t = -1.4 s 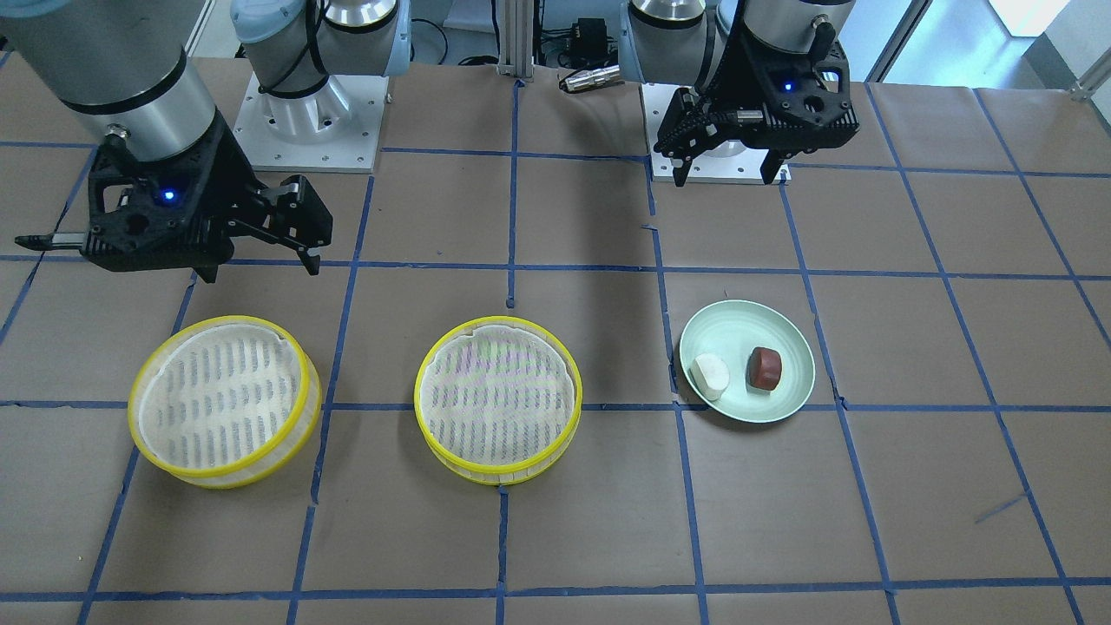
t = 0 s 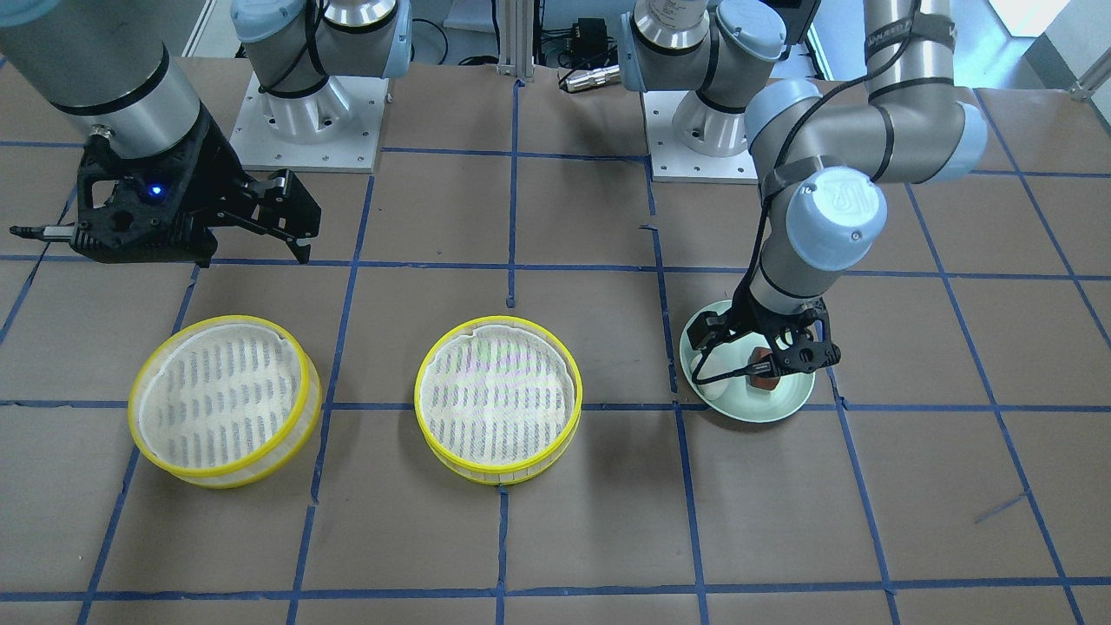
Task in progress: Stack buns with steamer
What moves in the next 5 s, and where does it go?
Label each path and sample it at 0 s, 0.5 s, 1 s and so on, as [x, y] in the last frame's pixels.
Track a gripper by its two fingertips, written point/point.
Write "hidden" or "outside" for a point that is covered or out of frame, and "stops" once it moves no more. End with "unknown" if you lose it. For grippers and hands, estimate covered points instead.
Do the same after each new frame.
white bun: [710, 371] [710, 371] [710, 371] [678, 370] [621, 368] [564, 366] [541, 364] stops
robot's left gripper: [768, 329]/[707, 342] [746, 351]/[693, 363] [728, 361]/[702, 366] [723, 373]/[720, 373] [638, 374]/[636, 375] [543, 357]/[533, 358] [594, 351]/[543, 360] [638, 351]/[575, 363] [743, 352]/[682, 359] [794, 351]/[734, 348] [783, 360]/[735, 357]
robot's right gripper: [303, 257]/[213, 260] [313, 273]/[225, 277] [297, 305]/[207, 302] [282, 293]/[192, 287] [293, 298]/[207, 293] [281, 310]/[194, 305] [282, 320]/[196, 316] [233, 332]/[148, 328] [161, 375]/[82, 372] [162, 380]/[94, 380] [166, 383]/[118, 383]

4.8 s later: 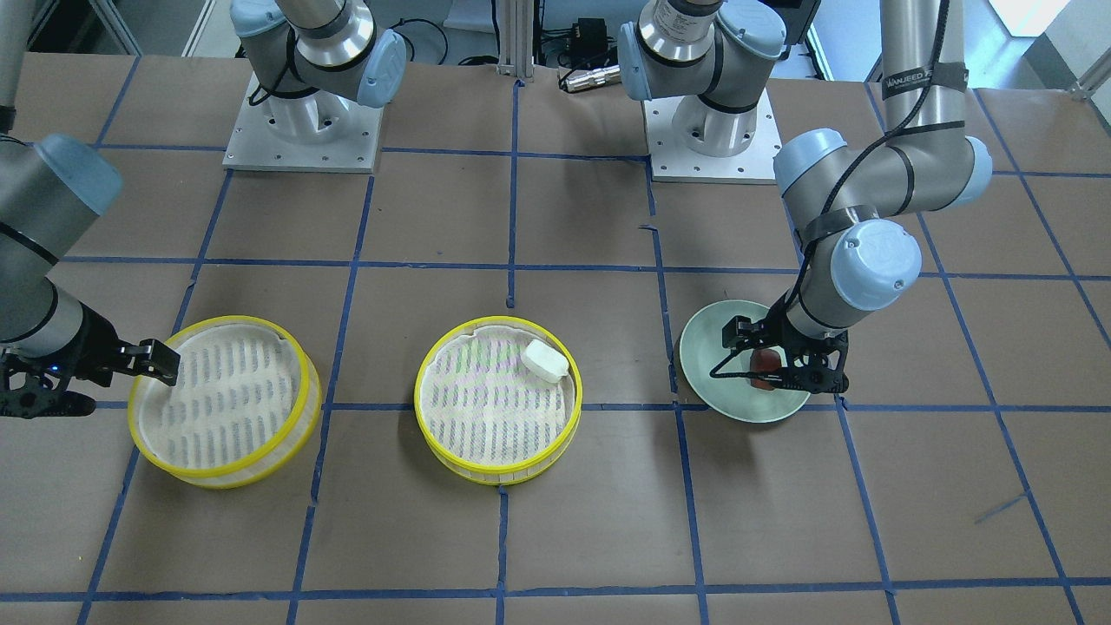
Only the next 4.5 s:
brown bun: [766, 366] [766, 369] [730, 353] [676, 328] [622, 309] [576, 321] [546, 363] [496, 360] [481, 359] [469, 358]
yellow-rimmed steamer tray: [224, 399] [218, 393] [272, 387] [360, 382] [440, 378] [486, 377] [498, 379] stops
robot's left gripper: [789, 354]/[734, 350] [775, 362]/[743, 361] [765, 345]/[752, 345] [697, 301]/[682, 301] [618, 299]/[603, 297] [582, 307]/[564, 303] [588, 321]/[548, 312] [606, 318]/[535, 303] [672, 257]/[595, 249] [737, 228]/[656, 224]
robot's right gripper: [172, 379]/[108, 380] [152, 384]/[133, 384] [128, 381]/[120, 381] [250, 374]/[243, 374] [365, 363]/[358, 363] [413, 362]/[406, 361] [419, 364]/[412, 363] [423, 366]/[392, 363] [335, 353]/[260, 351] [275, 263]/[182, 262]

